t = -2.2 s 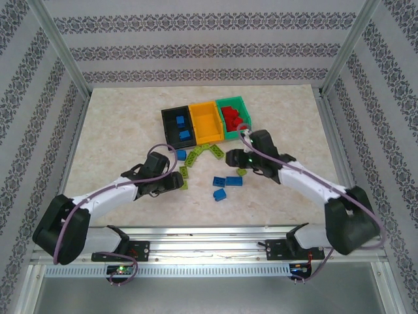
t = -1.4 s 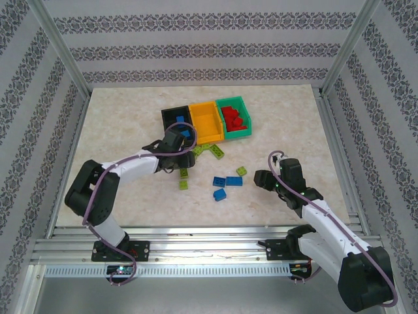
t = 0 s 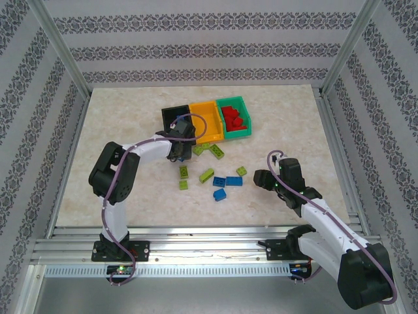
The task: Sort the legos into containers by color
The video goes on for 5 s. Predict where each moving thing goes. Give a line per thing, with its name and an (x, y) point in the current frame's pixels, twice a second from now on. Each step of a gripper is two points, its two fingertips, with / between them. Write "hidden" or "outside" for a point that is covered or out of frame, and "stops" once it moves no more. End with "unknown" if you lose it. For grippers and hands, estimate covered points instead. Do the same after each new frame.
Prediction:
small blue brick: (182, 157) hidden hidden hidden (174, 130) stops
robot's left gripper: (175, 153)/(185, 153) (175, 150)/(185, 150) (174, 114)/(184, 114) (169, 128)/(184, 128) (163, 152)/(177, 150) (167, 171)/(180, 168) (170, 179)/(182, 176) (168, 180)/(180, 176) (167, 182)/(179, 178) (166, 184)/(178, 179) (165, 186)/(177, 182)
robot's right gripper: (256, 174)/(268, 176) (257, 174)/(268, 176) (257, 173)/(268, 175) (257, 172)/(268, 174) (255, 177)/(266, 178) (236, 187)/(247, 187) (228, 192)/(239, 191) (213, 195)/(224, 192) (216, 196)/(222, 193) (204, 169)/(211, 167) (181, 132)/(188, 131)

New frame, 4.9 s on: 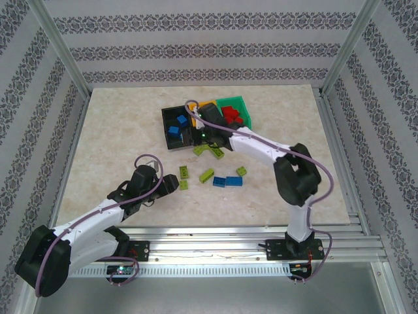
robot's left gripper: (165, 186)/(176, 181) (165, 187)/(176, 182) (169, 190)/(181, 186) (193, 184)/(205, 184) (211, 186)/(225, 190) (211, 183)/(224, 187) (212, 183)/(221, 186) (209, 169)/(218, 172) (185, 130)/(195, 131) (177, 124)/(192, 124) (171, 145)/(185, 145)
robot's right gripper: (185, 138)/(192, 137) (174, 126)/(185, 125) (199, 150)/(210, 148) (225, 168)/(237, 167) (251, 170)/(263, 172) (256, 174)/(268, 177) (255, 174)/(267, 177) (254, 175)/(266, 178) (253, 176)/(265, 179) (253, 174)/(264, 177) (250, 177)/(261, 179)

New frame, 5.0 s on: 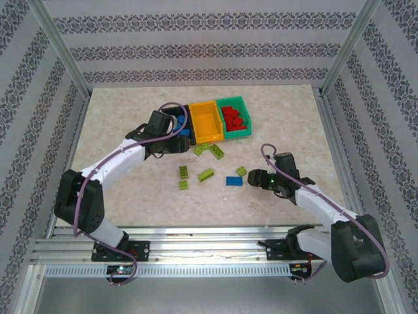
long blue brick: (234, 181) (234, 181) (234, 181) hidden hidden hidden hidden (170, 126) (170, 126) (170, 126) hidden
robot's left gripper: (171, 145)/(185, 144) (165, 162)/(179, 160) (166, 176)/(179, 172) (166, 176)/(180, 172) (167, 181)/(180, 176) (168, 185)/(181, 180) (168, 187)/(182, 183) (176, 189)/(190, 187) (180, 187)/(192, 186) (186, 183)/(193, 184) (201, 155)/(208, 156)
robot's right gripper: (250, 177)/(261, 179) (240, 181)/(252, 182) (230, 182)/(246, 182) (226, 181)/(239, 180) (219, 170)/(230, 169) (179, 123)/(192, 121) (178, 124)/(193, 123) (202, 146)/(217, 143) (233, 163)/(249, 162) (252, 173)/(268, 175) (249, 174)/(265, 175)

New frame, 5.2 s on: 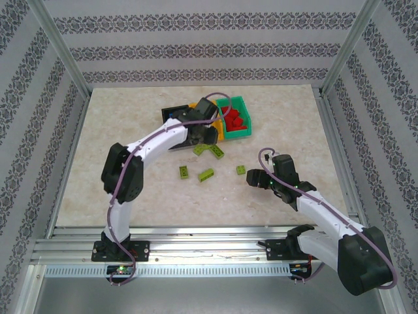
small lime green brick: (241, 170) (241, 170) (241, 170) hidden hidden hidden hidden hidden hidden (210, 125) (209, 126)
robot's left gripper: (205, 138)/(212, 139) (199, 116)/(211, 117) (186, 143)/(199, 144) (176, 165)/(189, 165) (171, 177)/(183, 175) (174, 174)/(186, 172) (175, 176)/(187, 174) (179, 179)/(191, 177) (182, 182)/(194, 180) (181, 181)/(193, 179) (179, 181)/(191, 179)
robot's right gripper: (250, 174)/(265, 175) (250, 174)/(265, 175) (244, 178)/(260, 178) (242, 176)/(257, 176) (239, 171)/(254, 171) (235, 170)/(249, 169) (238, 171)/(243, 170) (232, 155)/(238, 154) (216, 125)/(222, 125) (208, 117)/(219, 117) (221, 137)/(232, 136)

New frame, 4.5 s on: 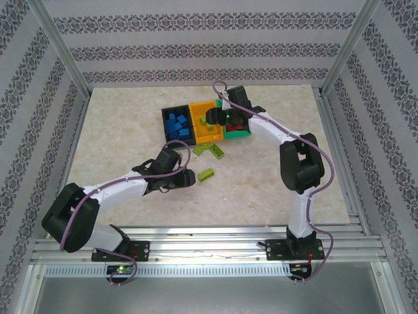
medium lime green brick: hidden hidden hidden hidden hidden (184, 170) (191, 157) (206, 129) (205, 131) (202, 133) (202, 133)
robot's left gripper: (181, 181)/(193, 179) (178, 180)/(191, 179) (175, 182)/(188, 180) (179, 176)/(192, 175) (178, 172)/(191, 172) (180, 171)/(186, 171) (194, 143)/(201, 143) (200, 123)/(208, 123) (195, 125)/(206, 125) (181, 154)/(192, 154) (170, 171)/(182, 170)
robot's right gripper: (208, 117)/(219, 118) (221, 138)/(232, 137) (242, 163)/(254, 162) (254, 169)/(266, 170) (252, 168)/(264, 169) (252, 169)/(264, 169) (252, 169)/(264, 169) (252, 169)/(264, 169) (252, 168)/(264, 169) (251, 171)/(263, 172) (241, 171)/(253, 170)

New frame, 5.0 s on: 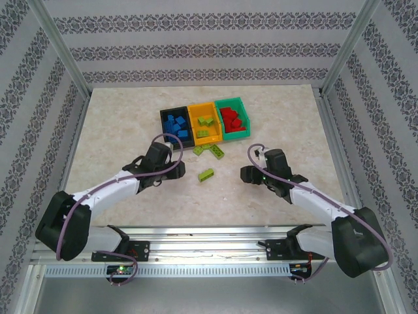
long lime green brick: (206, 175) (206, 175) hidden hidden (205, 175) hidden hidden (201, 119) stops
robot's left gripper: (171, 168)/(182, 168) (171, 179)/(182, 178) (170, 181)/(181, 179) (169, 183)/(180, 181) (168, 183)/(179, 181) (167, 181)/(177, 180) (161, 182)/(172, 180) (160, 186)/(172, 184) stops
robot's right gripper: (242, 171)/(255, 171) (221, 171)/(234, 169) (199, 177)/(213, 173) (195, 175)/(207, 172) (199, 172)/(204, 171) (203, 128)/(208, 128) (196, 121)/(207, 120) (206, 136)/(217, 135) (206, 144)/(217, 143) (200, 138)/(210, 137) (200, 145)/(211, 143)

